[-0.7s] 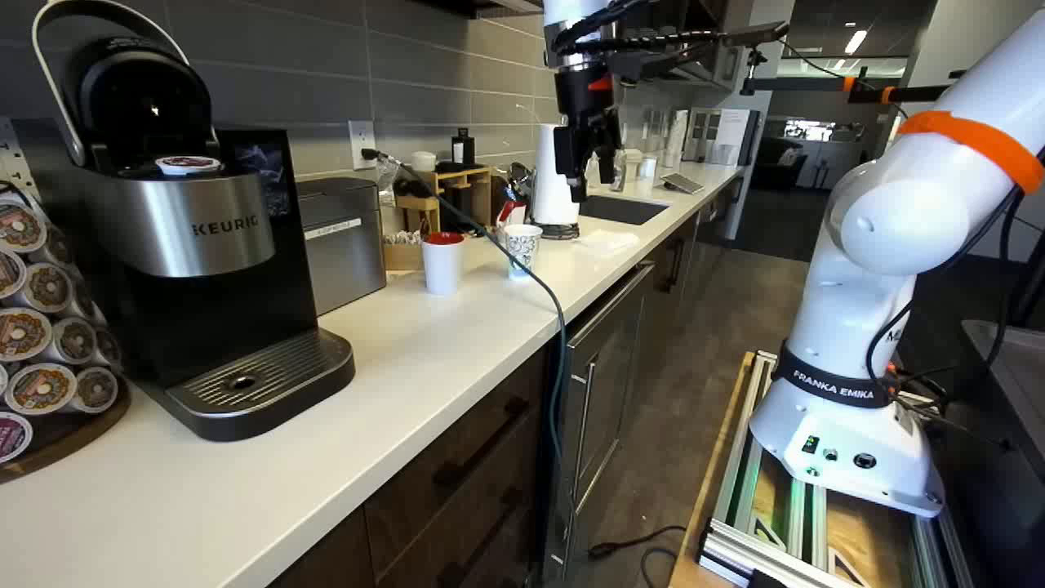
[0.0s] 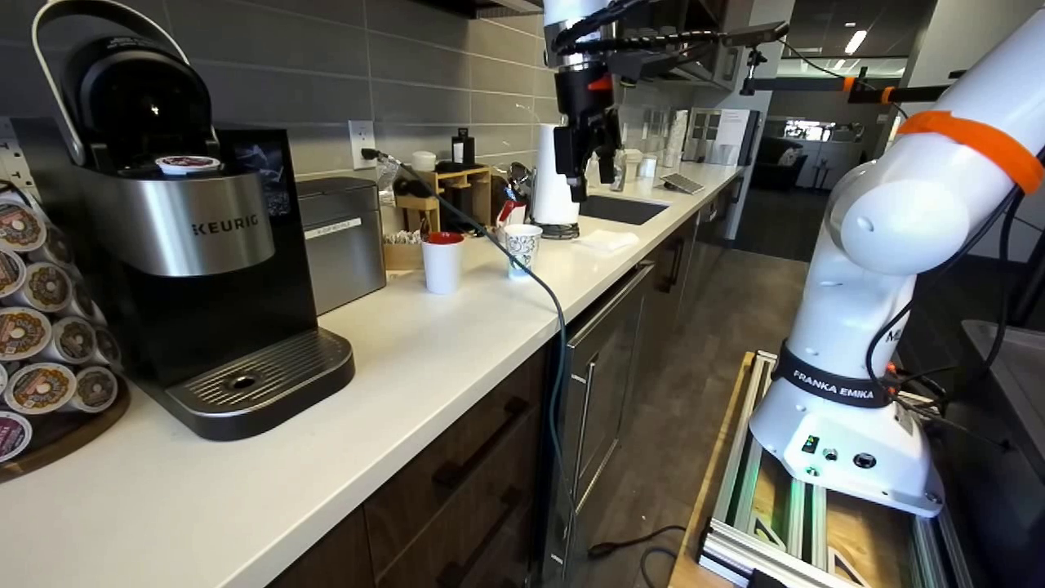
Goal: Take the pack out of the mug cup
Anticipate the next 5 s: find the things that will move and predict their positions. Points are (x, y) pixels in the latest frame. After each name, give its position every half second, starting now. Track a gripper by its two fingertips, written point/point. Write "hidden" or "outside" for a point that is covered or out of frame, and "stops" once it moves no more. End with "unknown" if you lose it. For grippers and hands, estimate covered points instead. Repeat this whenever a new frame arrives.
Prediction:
gripper: (606, 183)/(580, 202) (579, 169)/(550, 180) (504, 99)/(470, 99) (481, 104)/(448, 107) (463, 144)/(429, 149) (459, 202)/(425, 207) (459, 200)/(426, 206) (462, 221)/(437, 230) (456, 230)/(444, 236) (454, 235)/(442, 243) (456, 239)/(448, 245)

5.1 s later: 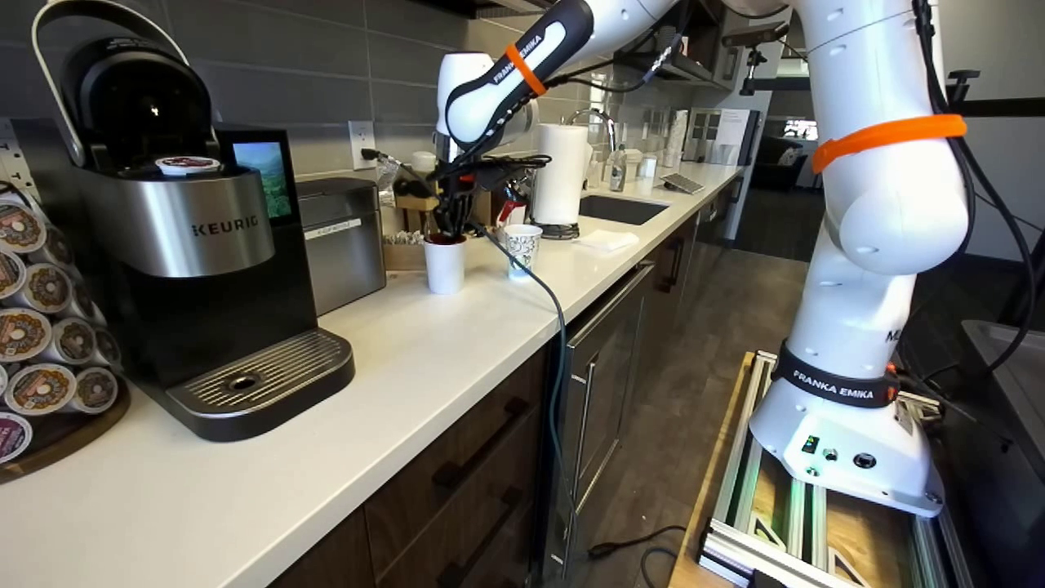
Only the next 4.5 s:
small silvery pack: hidden hidden hidden hidden (469, 214) (498, 194) (516, 198) (520, 199) (524, 197) (532, 221)
gripper: (455, 241)/(450, 245) (453, 246)/(453, 246) (461, 238)/(461, 238) (462, 227)/(462, 227) (478, 201)/(478, 201) (510, 182)/(509, 182) (530, 189)/(529, 189) (538, 192)/(538, 192) (536, 191)/(535, 191) (545, 193)/(545, 192)

